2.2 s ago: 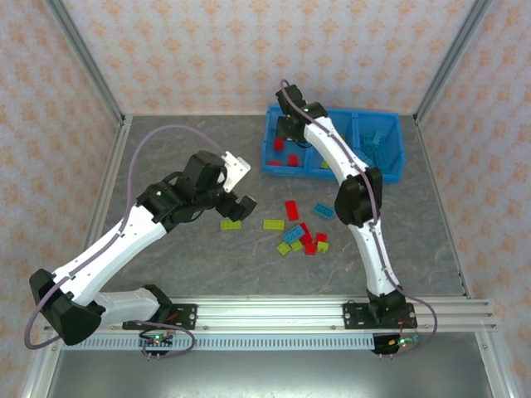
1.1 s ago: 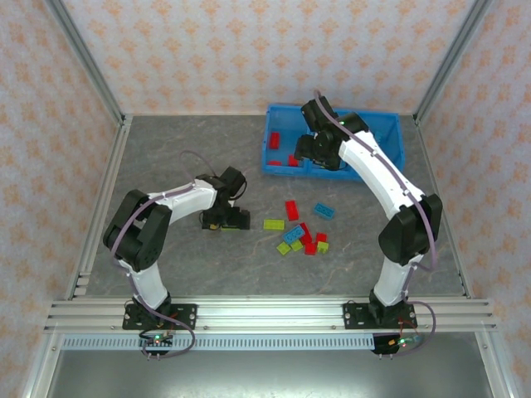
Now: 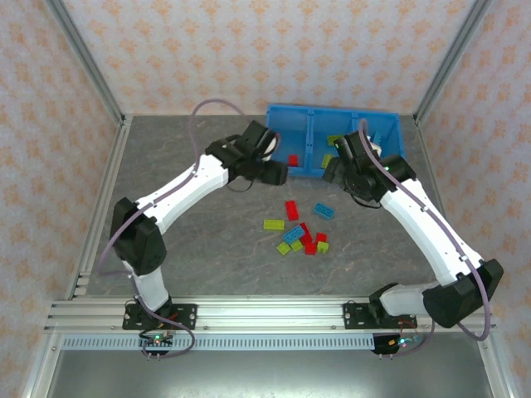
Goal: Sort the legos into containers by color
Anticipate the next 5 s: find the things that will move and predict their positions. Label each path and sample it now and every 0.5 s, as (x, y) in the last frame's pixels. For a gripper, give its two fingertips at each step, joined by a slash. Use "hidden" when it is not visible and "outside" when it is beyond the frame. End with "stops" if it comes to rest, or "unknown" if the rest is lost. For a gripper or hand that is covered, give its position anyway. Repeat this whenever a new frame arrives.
long blue brick: (324, 211) (324, 211) (324, 211) (324, 211) (324, 211) (324, 214) (344, 186) (378, 156) (375, 152) hidden (377, 153)
robot's left gripper: (263, 173)/(281, 176) (313, 157)/(330, 158) (314, 150)/(338, 148) (283, 122)/(312, 127) (229, 162)/(258, 184) (225, 179)/(249, 206) (247, 187)/(264, 217) (248, 181)/(267, 211) (245, 174)/(270, 194) (274, 183)/(297, 179) (283, 210)/(298, 206)
robot's right gripper: (334, 174)/(359, 185) (352, 178)/(378, 190) (361, 178)/(389, 189) (337, 194)/(363, 204) (315, 207)/(340, 220) (318, 208)/(334, 217) (339, 181)/(352, 193) (376, 136)/(385, 154) (368, 143)/(383, 165) (353, 169)/(374, 191) (351, 188)/(375, 207)

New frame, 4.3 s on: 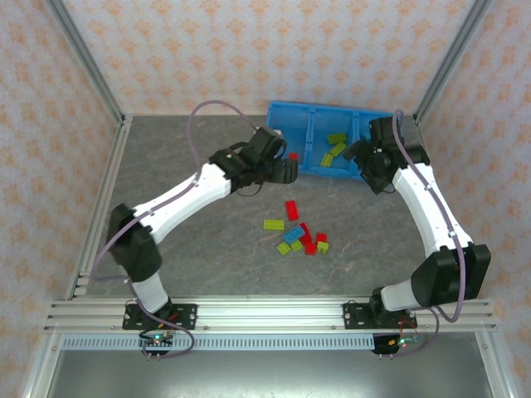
long red brick: (291, 210) (291, 210) (290, 208) (286, 194) (282, 168) (283, 153) stops
long green brick: (274, 225) (274, 225) (273, 225) (273, 225) (273, 225) (273, 225) (273, 225) (274, 226) (278, 213) (298, 185) (334, 139)
robot's left gripper: (265, 167)/(291, 169) (280, 209)/(301, 204) (281, 214)/(289, 212) (279, 160)/(287, 157) (278, 132)/(289, 130) (273, 124)/(289, 123) (202, 119)/(224, 128) (187, 183)/(208, 213) (207, 205)/(217, 242) (226, 187)/(240, 222) (229, 184)/(244, 219)
robot's right gripper: (351, 158)/(370, 180) (354, 181)/(376, 202) (349, 199)/(374, 216) (331, 202)/(355, 216) (335, 206)/(360, 220) (335, 205)/(360, 219) (272, 225)/(297, 212) (270, 233)/(283, 214) (273, 226)/(279, 219) (290, 169)/(298, 166) (333, 129)/(344, 133)

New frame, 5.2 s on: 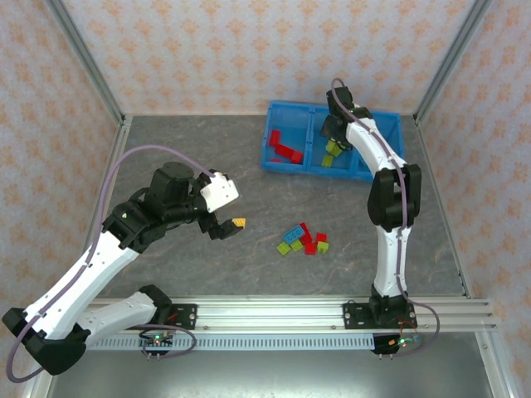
small green brick: (323, 247) (323, 247) (323, 247) (323, 248) (327, 230) (331, 175) (325, 152) (324, 155) (324, 155) (324, 155) hidden
small red brick: (321, 238) (321, 238) (321, 238) hidden (322, 235) (322, 235) (322, 235) (322, 235) (322, 235) (323, 237) (296, 164)
robot's left gripper: (229, 184)/(244, 218) (232, 186)/(246, 219) (244, 190)/(256, 221) (243, 194)/(254, 225) (243, 194)/(254, 225) (243, 193)/(255, 224) (240, 191)/(253, 223) (247, 194)/(258, 225) (250, 193)/(260, 224) (250, 193)/(260, 224) (250, 189)/(262, 220)
robot's right gripper: (329, 132)/(344, 138) (326, 155)/(343, 165) (316, 231)/(336, 240) (317, 241)/(329, 248) (322, 243)/(330, 247) (343, 163)/(347, 169) (325, 126)/(337, 139) (322, 173)/(337, 184) (318, 227)/(333, 234) (320, 233)/(328, 236) (296, 164)/(303, 167)

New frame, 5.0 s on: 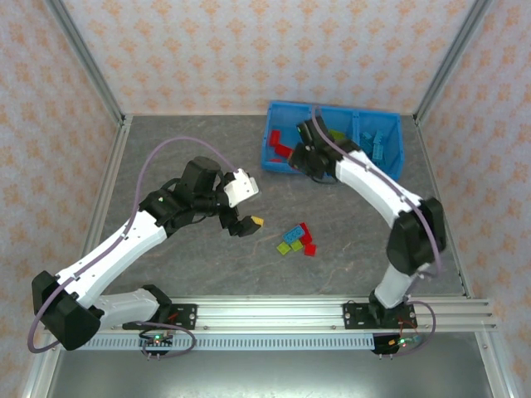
small red brick: (296, 164) (292, 149) (289, 134) stops
long blue brick: (294, 235) (294, 235) (294, 235) hidden (294, 235) (293, 235) (316, 213) (350, 180) (375, 155) (378, 156) (382, 165)
robot's left gripper: (250, 189)/(262, 220) (239, 183)/(255, 213) (246, 193)/(262, 222) (284, 213)/(300, 230) (295, 224)/(309, 236) (288, 223)/(301, 234) (292, 229)/(300, 236) (319, 197)/(326, 202) (368, 158)/(375, 161) (364, 139)/(376, 142) (344, 125)/(371, 129)
robot's right gripper: (296, 162)/(303, 166) (279, 134)/(290, 139) (295, 138)/(311, 144) (343, 198)/(368, 213) (349, 221)/(377, 234) (351, 228)/(379, 239) (351, 231)/(379, 241) (355, 222)/(382, 236) (371, 200)/(390, 224) (376, 206)/(395, 230) (375, 206)/(397, 229)

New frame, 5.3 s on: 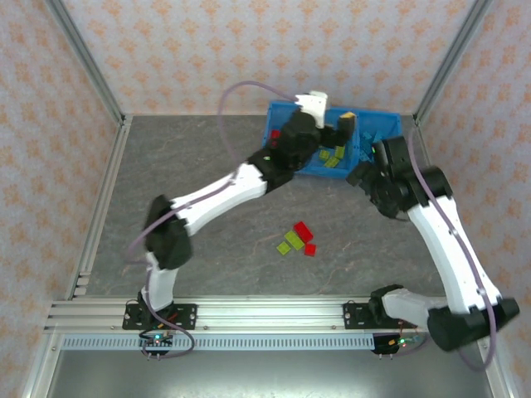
long red brick: (303, 232) (303, 232) (303, 232) (308, 233) (310, 206) (308, 172) (293, 142) (293, 136) stops
robot's left gripper: (317, 108)/(348, 114) (209, 157)/(244, 166) (200, 206)/(232, 219) (198, 216)/(230, 226) (202, 216)/(234, 227) (208, 216)/(239, 227) (223, 217)/(254, 228) (243, 226)/(271, 239) (278, 239)/(293, 252) (280, 245)/(289, 253) (285, 240)/(292, 246)
robot's right gripper: (357, 180)/(383, 202) (304, 191)/(332, 200) (296, 224)/(319, 223) (298, 231)/(312, 230) (307, 227)/(314, 227) (307, 156)/(314, 158) (287, 121)/(300, 125) (312, 153)/(329, 158) (339, 220)/(359, 229) (337, 229)/(357, 239) (338, 229)/(357, 240)

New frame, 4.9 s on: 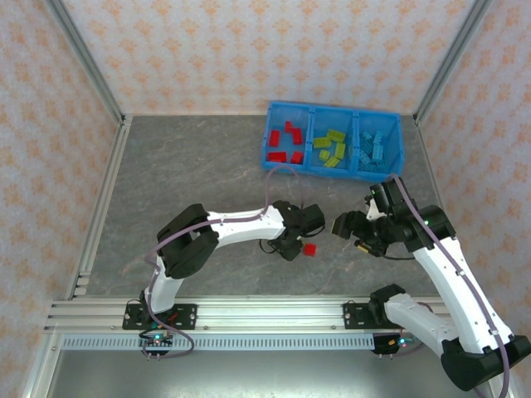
long green brick: hidden (294, 240) (294, 240) (294, 240) (294, 240) (294, 240) (294, 240) (292, 242) (290, 243) (303, 226) (317, 209)
robot's left gripper: (280, 246)/(287, 252) (316, 161)/(324, 163) (320, 147)/(334, 149) (303, 125)/(325, 129) (234, 173)/(256, 186) (226, 211)/(251, 232) (225, 214)/(251, 235) (230, 209)/(257, 230) (232, 212)/(259, 232) (232, 219)/(259, 238) (234, 220)/(261, 240)
robot's right gripper: (336, 232)/(355, 243) (350, 210)/(368, 224) (352, 207)/(369, 222) (339, 213)/(359, 224) (295, 229)/(318, 227) (289, 239)/(305, 233) (292, 240)/(299, 238) (306, 182)/(318, 182) (285, 243)/(305, 237) (284, 244)/(294, 241) (292, 210)/(297, 210)

